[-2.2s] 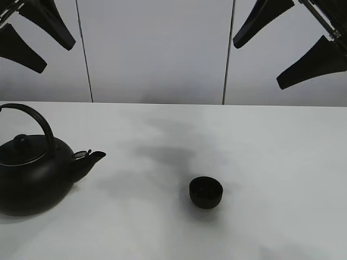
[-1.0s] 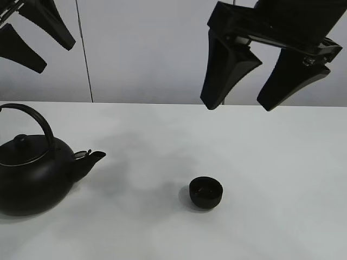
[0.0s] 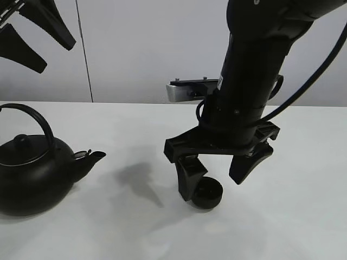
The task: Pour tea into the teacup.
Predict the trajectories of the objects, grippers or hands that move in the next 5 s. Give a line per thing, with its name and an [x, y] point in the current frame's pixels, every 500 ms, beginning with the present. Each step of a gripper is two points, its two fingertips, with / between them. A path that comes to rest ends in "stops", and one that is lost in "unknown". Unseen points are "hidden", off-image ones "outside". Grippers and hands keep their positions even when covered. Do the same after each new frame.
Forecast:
small black teacup: [206, 192] [206, 192] [206, 192] [204, 183] [201, 167] [158, 176] [138, 184] [137, 190] stops
right gripper: [185, 198]/[235, 181] [188, 204]/[239, 191] [191, 205]/[240, 195] [190, 197]/[232, 190] [188, 180]/[220, 175] [145, 192]/[179, 184] [125, 201]/[160, 191] [123, 208]/[160, 196] [127, 193]/[167, 182] [170, 116]/[209, 112] outside

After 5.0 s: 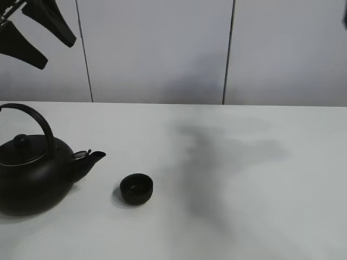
left gripper: [73, 43]/[45, 65] [73, 43]/[45, 65] [73, 43]/[45, 65] [73, 43]/[45, 65] [73, 43]/[45, 65] [73, 40]/[45, 61] [74, 35]/[46, 55] [74, 34]/[46, 53] [74, 32]/[46, 51] outside outside

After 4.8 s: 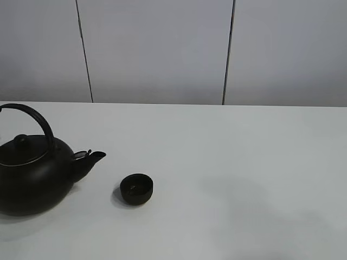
black teapot with arched handle: [34, 169] [34, 169] [34, 169] [34, 169] [34, 169] [35, 168] [36, 167] [35, 167] [35, 168] [32, 146] [54, 147]
left gripper: outside outside outside outside [18, 130]/[5, 150] [16, 130]/[6, 145] [13, 129]/[6, 141] [8, 125]/[3, 137] [8, 126]/[2, 137] [2, 101]/[1, 110] [29, 100]/[26, 107]

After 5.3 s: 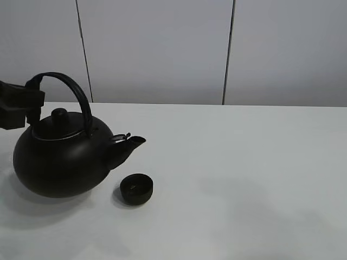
black teapot with arched handle: [66, 148] [61, 148] [56, 148] [52, 154] [52, 151] [52, 149] [52, 150] [52, 150] [51, 150] [57, 147] [47, 145]
left gripper: [43, 99]/[40, 105] [40, 100]/[36, 107] [37, 101]/[32, 108] [36, 106]/[30, 113] [39, 103]/[32, 111] [42, 100]/[35, 109] [42, 101]/[35, 109] [42, 101]/[35, 109] [42, 101]/[35, 109] [42, 100]/[36, 108] [21, 100]/[16, 108]

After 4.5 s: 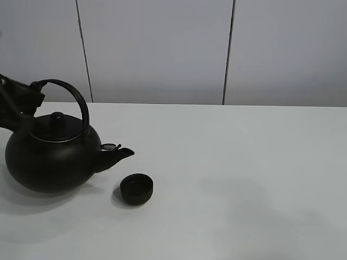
black teapot with arched handle: [57, 147] [48, 145] [43, 147] [44, 158] [46, 168] stops
left gripper: [43, 100]/[36, 108] [22, 100]/[17, 108] [12, 103]/[8, 111] [18, 111]/[13, 120] [24, 118]/[19, 129] [12, 130]/[4, 143] outside outside outside outside outside

